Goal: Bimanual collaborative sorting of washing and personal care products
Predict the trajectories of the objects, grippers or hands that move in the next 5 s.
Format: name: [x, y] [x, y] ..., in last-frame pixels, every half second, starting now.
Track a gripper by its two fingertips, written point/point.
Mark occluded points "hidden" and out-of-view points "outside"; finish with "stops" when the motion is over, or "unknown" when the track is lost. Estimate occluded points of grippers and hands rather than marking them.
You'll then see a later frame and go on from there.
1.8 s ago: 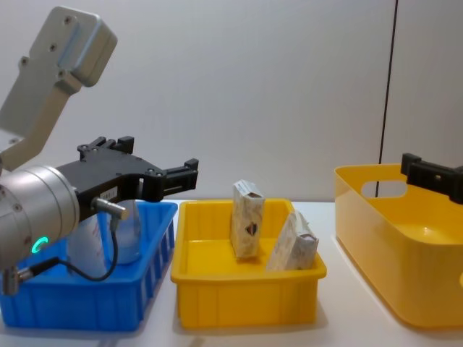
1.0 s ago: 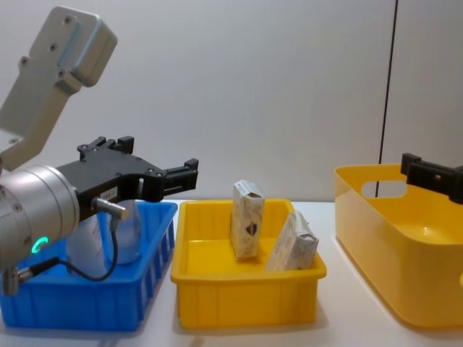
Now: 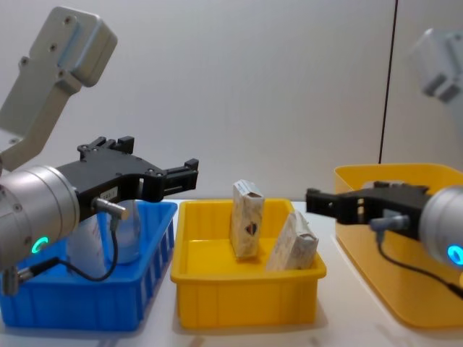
white patterned carton: [292, 247] [292, 247] [292, 247] [290, 247] [287, 247] [283, 248] [280, 237] [278, 218] [285, 181] [331, 147] [377, 149]
right gripper: [310, 200]/[379, 190] [290, 214]/[355, 204] [269, 228]/[330, 218] [254, 237]/[314, 227] [248, 243]/[304, 233] [249, 245]/[295, 238] [252, 234]/[289, 228] [255, 213]/[282, 208] [267, 175]/[288, 172] [313, 140]/[334, 138] [358, 140]/[380, 138]

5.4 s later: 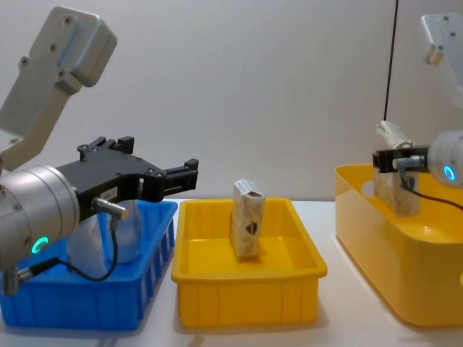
white patterned carton: [396, 169] [409, 236] hidden hidden hidden hidden hidden hidden hidden hidden hidden
blue and white cleanser tube: [85, 228] [85, 228] [85, 228] [85, 228] [85, 228] [85, 228] [85, 228] [82, 227] [79, 226] [84, 212] [97, 178]
left gripper: [127, 145]/[192, 172] [127, 145]/[192, 172] [108, 146]/[175, 173] [89, 148]/[158, 175] [64, 162]/[134, 184] [39, 179]/[109, 195] [46, 193]/[112, 205] [58, 207]/[104, 215] [70, 215]/[95, 218] [80, 199]/[97, 202] [94, 161]/[111, 165]
right gripper: [376, 160]/[398, 158] [367, 163]/[423, 158] [362, 155]/[418, 150] [356, 148]/[412, 142] stops

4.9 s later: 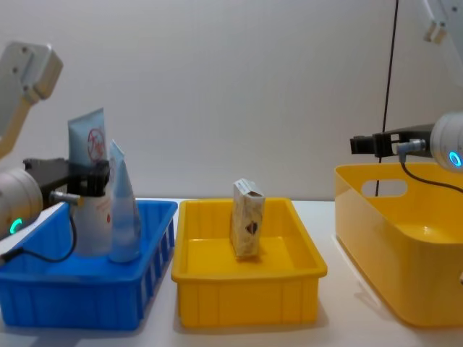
blue and white cleanser tube: [90, 184] [125, 151] [159, 117] [205, 90] [229, 78] [237, 74] stops
left gripper: [87, 168]/[104, 171] [122, 135]/[140, 139] [158, 101]/[175, 107] [203, 74]/[221, 80] [228, 62]/[246, 67] [236, 58]/[253, 63] stops
right gripper: [354, 145]/[410, 140] [354, 145]/[410, 140] [354, 145]/[410, 140] [354, 145]/[410, 140] [352, 145]/[409, 140] [341, 147]/[394, 137] [318, 148]/[368, 132] [294, 150]/[343, 127] [271, 152]/[317, 122] [253, 149]/[294, 123] [236, 146]/[272, 124]

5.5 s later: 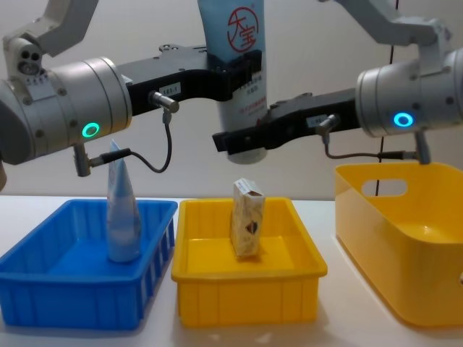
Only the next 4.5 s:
blue and white cleanser tube: [239, 73] [237, 77] [238, 74] [257, 81] [285, 100] [329, 116] [374, 132] [415, 169] [419, 236] [419, 236]
left gripper: [239, 56]/[256, 61] [237, 55]/[260, 61] [220, 48]/[273, 67] stops
right gripper: [218, 142]/[249, 124] [208, 142]/[227, 129] [207, 134]/[225, 123] [235, 130]/[252, 121] [272, 132]/[290, 124] [318, 139]/[337, 133] [364, 147]/[384, 143] [398, 166]/[428, 163] [399, 171]/[454, 171] [393, 163]/[449, 160]

